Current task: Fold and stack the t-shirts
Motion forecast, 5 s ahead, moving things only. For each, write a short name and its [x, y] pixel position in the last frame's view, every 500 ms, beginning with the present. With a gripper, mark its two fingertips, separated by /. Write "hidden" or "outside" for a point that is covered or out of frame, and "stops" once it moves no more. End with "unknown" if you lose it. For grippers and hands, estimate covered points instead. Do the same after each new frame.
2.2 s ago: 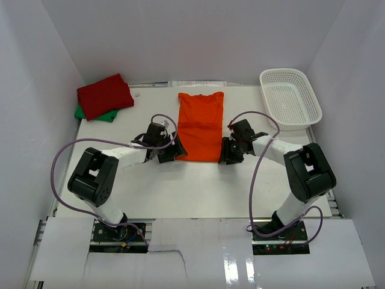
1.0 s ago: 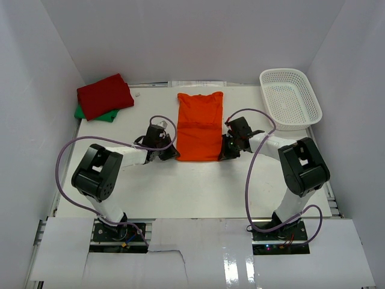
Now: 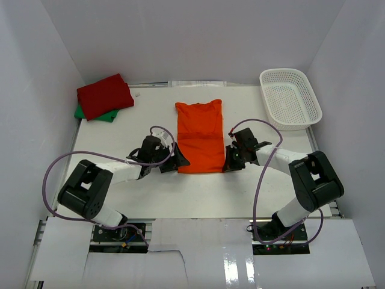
orange t-shirt: [200, 138] [200, 140] [200, 147] [199, 144] [198, 135] [197, 130] [197, 125] [197, 117] stops
robot's left gripper: [176, 170]/[189, 166] [185, 175]/[186, 174] [184, 181]/[184, 181] [181, 179]/[181, 179] [179, 147]/[179, 147] [179, 135]/[179, 135] [179, 120]/[179, 120] [179, 106]/[180, 106] [167, 101]/[175, 91] [169, 107]/[179, 100] [174, 116]/[186, 111]
robot's right gripper: [223, 170]/[223, 170] [223, 171]/[223, 171] [228, 175]/[228, 175] [226, 165]/[226, 165] [222, 144]/[222, 144] [220, 133]/[220, 133] [218, 119]/[218, 119] [217, 106]/[217, 106] [212, 94]/[225, 95] [211, 100]/[224, 99] [211, 113]/[221, 114]

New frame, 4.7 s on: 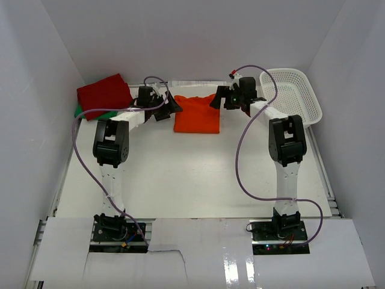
orange t-shirt: [197, 115] [197, 118] [196, 143] [194, 170] [192, 174] stops
robot's left gripper: [171, 116]/[182, 110] [177, 117]/[183, 114] [179, 144]/[179, 144] [171, 176]/[174, 175] [161, 174]/[176, 168] [163, 160]/[175, 158] [168, 162]/[175, 161] [172, 162]/[173, 162] [169, 164]/[177, 163] [173, 164]/[173, 164] [171, 165]/[171, 165]
robot's right gripper: [211, 105]/[224, 105] [214, 119]/[215, 119] [216, 149]/[217, 149] [223, 179]/[228, 179] [221, 173]/[227, 172] [213, 165]/[219, 164] [210, 167]/[214, 166] [211, 165]/[212, 165] [210, 165]/[212, 164] [210, 167]/[210, 167] [213, 167]/[213, 167]

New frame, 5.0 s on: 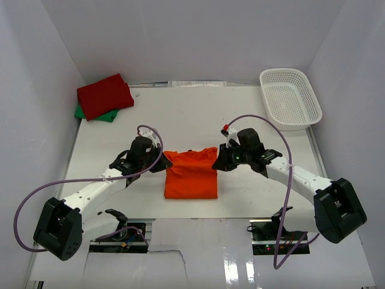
orange t-shirt: [191, 174] [190, 172] [189, 160] [190, 146] [193, 135] [194, 132] [194, 132] [192, 130] [189, 124] [139, 92] [111, 86]
robot's left gripper: [172, 164]/[172, 164] [172, 154]/[172, 154] [168, 145]/[168, 145] [171, 131]/[171, 131] [174, 108]/[183, 103] [167, 118]/[181, 111] [167, 128]/[180, 122] [178, 126]/[179, 126] [180, 121]/[181, 120] [123, 80]/[124, 79] [97, 74]/[98, 73]
robot's right gripper: [213, 166]/[213, 166] [213, 162]/[213, 162] [211, 148]/[211, 148] [211, 137]/[211, 137] [217, 116]/[220, 116] [217, 122]/[231, 122] [215, 137]/[227, 136] [216, 134]/[228, 133] [216, 133]/[229, 132] [217, 136]/[229, 135] [214, 140]/[226, 139]

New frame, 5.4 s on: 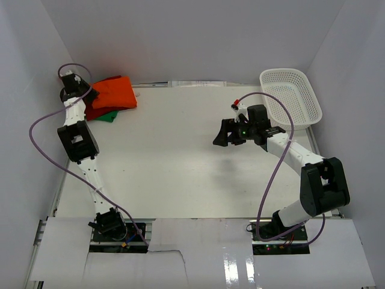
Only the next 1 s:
robot's left gripper: [96, 95]/[98, 92] [79, 80]/[94, 71] [104, 107]/[124, 100]
robot's right gripper: [213, 142]/[225, 140] [208, 148]/[220, 145] [205, 142]/[217, 138]

